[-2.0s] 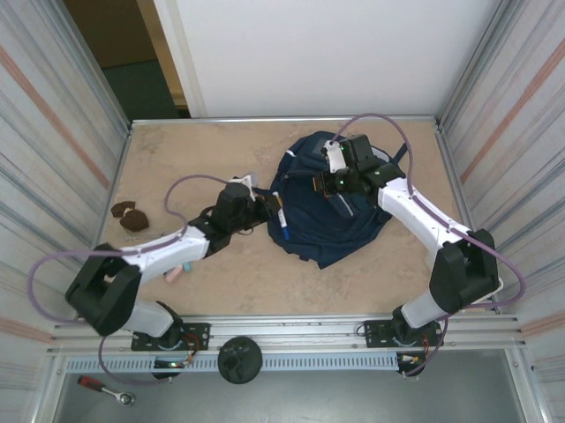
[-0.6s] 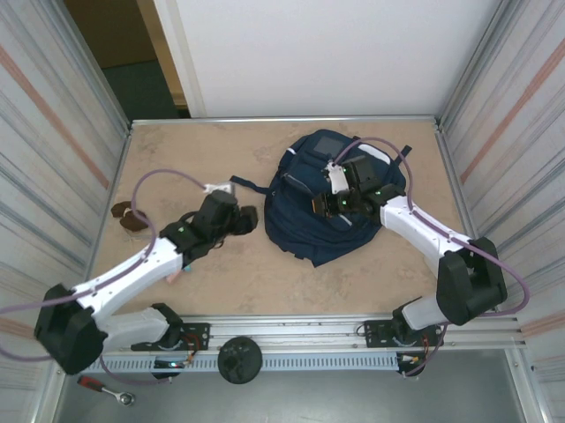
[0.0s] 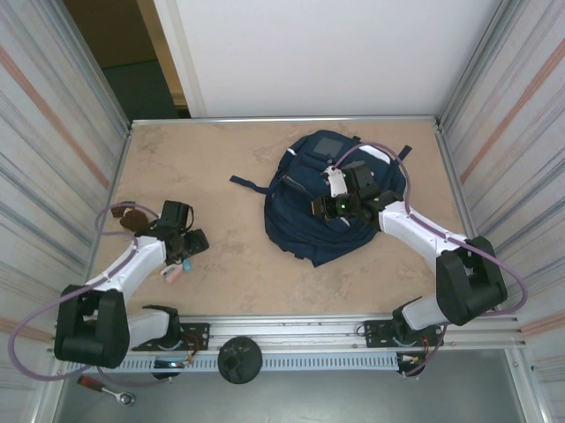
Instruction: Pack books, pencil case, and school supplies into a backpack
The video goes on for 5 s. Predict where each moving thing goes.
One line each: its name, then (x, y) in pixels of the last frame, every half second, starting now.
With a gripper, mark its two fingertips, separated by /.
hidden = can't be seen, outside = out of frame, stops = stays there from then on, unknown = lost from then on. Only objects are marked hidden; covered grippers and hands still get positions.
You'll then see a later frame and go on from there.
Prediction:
teal correction tape: (186, 263) (207, 251) (227, 238) (252, 224) (292, 210) (320, 202) (325, 202) hidden hidden hidden hidden
left gripper: (200, 234)/(205, 246) (214, 226)/(219, 237) (229, 218)/(233, 229) (249, 208)/(253, 219) (290, 191)/(295, 202) (313, 181)/(318, 192) (272, 209)/(274, 219) (221, 230)/(226, 241) (183, 245)/(191, 256) (192, 246)/(199, 257) (208, 249)/(213, 260)
right gripper: (312, 204)/(313, 212) (314, 200)/(315, 209) (315, 196)/(317, 205) (317, 190)/(318, 199) (319, 177)/(319, 186) (320, 174)/(320, 183) (322, 186)/(322, 195) (320, 192)/(320, 201) (317, 195)/(317, 204) stops

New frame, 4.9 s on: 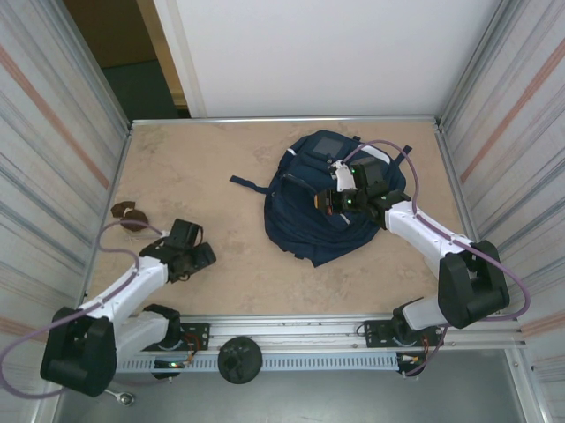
small pink stapler: hidden (198, 267) hidden hidden hidden hidden hidden hidden hidden (313, 188) hidden
left gripper: (207, 248)/(212, 259) (212, 251)/(216, 262) (228, 248)/(229, 260) (247, 253)/(247, 266) (252, 254)/(251, 267) (245, 250)/(244, 262) (237, 247)/(237, 258) (269, 219)/(271, 230) (302, 192)/(306, 202) (309, 186)/(314, 197) (284, 195)/(287, 206)
right gripper: (314, 197)/(315, 206) (313, 200)/(314, 209) (311, 203)/(313, 211) (311, 203)/(313, 212) (311, 204)/(312, 213) (310, 204)/(312, 213) (310, 204)/(312, 213) (314, 192)/(315, 201) (319, 178)/(319, 187) (322, 175)/(322, 183) (322, 197)/(322, 207)

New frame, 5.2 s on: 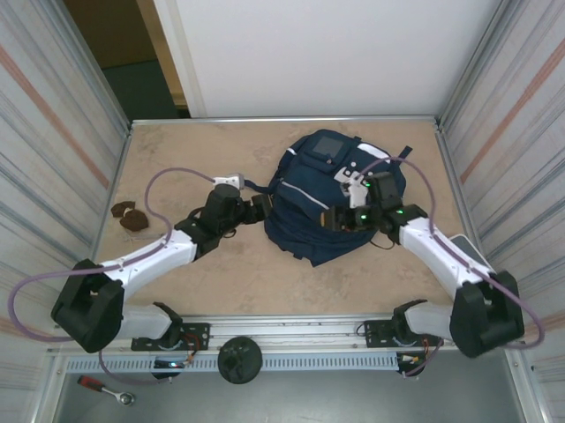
navy blue backpack: (332, 196) (332, 196) (323, 195) (299, 198) stops
left gripper: (268, 197)/(271, 208) (284, 190)/(284, 201) (294, 206)/(293, 217) (325, 246)/(321, 257) (300, 226)/(309, 245) (290, 213)/(298, 226) (289, 207)/(291, 213) (295, 211)/(297, 217) (295, 215)/(296, 220) (294, 220)/(295, 225) (298, 218)/(300, 222)
right gripper: (321, 215)/(321, 225) (345, 194)/(342, 203) (345, 172)/(341, 182) (316, 151)/(313, 161) (329, 163)/(326, 174) (337, 185)/(334, 196) (337, 205)/(335, 216) (333, 207)/(331, 217) (333, 205)/(331, 216) (339, 204)/(337, 215) (327, 227)/(328, 238)

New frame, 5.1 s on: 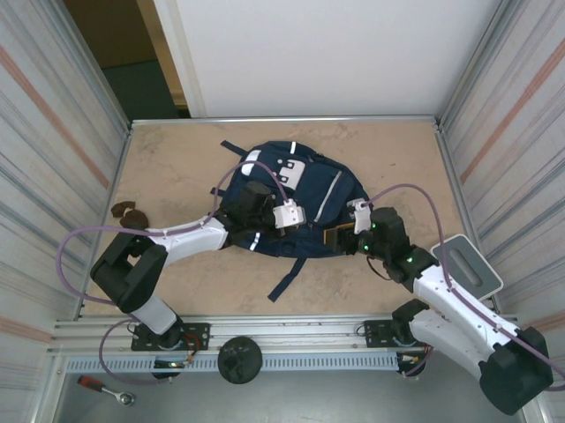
navy blue backpack: (297, 201) (297, 201) (296, 201) (296, 201) (296, 201) (296, 202) (295, 202) (288, 203) (283, 204) stops
left gripper: (299, 217)/(301, 221) (299, 217)/(301, 221) (299, 216)/(300, 221) (298, 216)/(300, 220) (297, 216)/(299, 224) (297, 211)/(300, 241) (315, 211)/(315, 241) (304, 225)/(305, 235) (290, 217)/(294, 241) (302, 211)/(306, 248) (319, 221)/(321, 236)
right gripper: (324, 232)/(325, 243) (309, 234)/(311, 244) (306, 232)/(309, 238) (315, 229)/(319, 233) (335, 226)/(337, 230) (336, 229)/(338, 234) (335, 229)/(337, 233) (336, 227)/(338, 231) (334, 223)/(336, 228) stops

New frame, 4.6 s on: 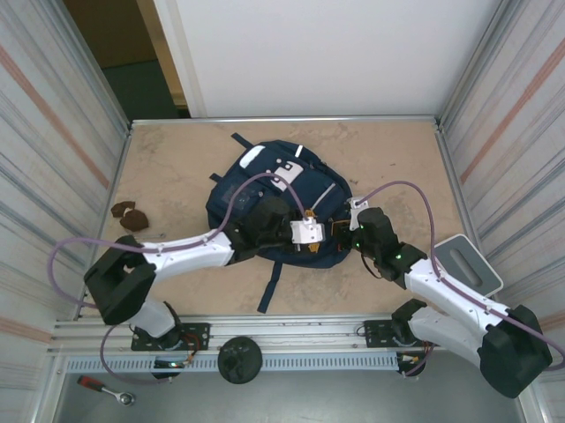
left gripper: (311, 211)/(315, 249) (322, 225)/(323, 231) (308, 224)/(309, 229) (287, 216)/(290, 237) (308, 213)/(312, 239) (300, 219)/(302, 234) (295, 221)/(297, 231) (307, 212)/(310, 238) (304, 221)/(305, 231) (294, 223)/(295, 230) (294, 220)/(297, 235)
right gripper: (332, 222)/(334, 226) (332, 221)/(334, 226) (328, 222)/(330, 226) (329, 219)/(331, 224) (328, 220)/(330, 225) (329, 218)/(331, 223) (330, 217)/(332, 221) (329, 218)/(331, 222) (329, 218)/(331, 222) (322, 211)/(323, 219) (328, 202)/(328, 210)

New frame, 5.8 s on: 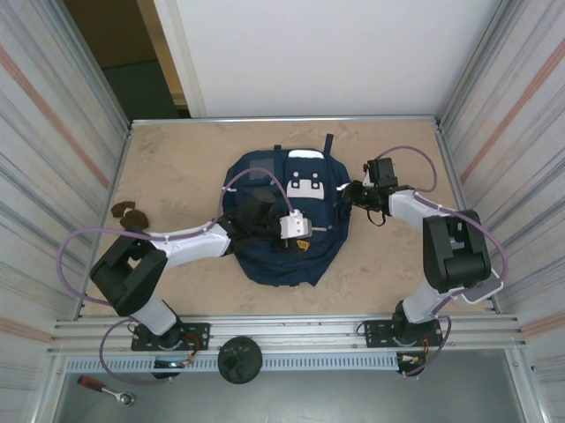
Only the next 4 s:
left gripper: (298, 214)/(305, 246) (245, 180)/(276, 212) (179, 193)/(221, 202) (157, 201)/(202, 200) stops
right gripper: (346, 187)/(343, 195) (372, 175)/(369, 190) (382, 195)/(415, 207) (379, 203)/(428, 212) (374, 198)/(423, 206) stops

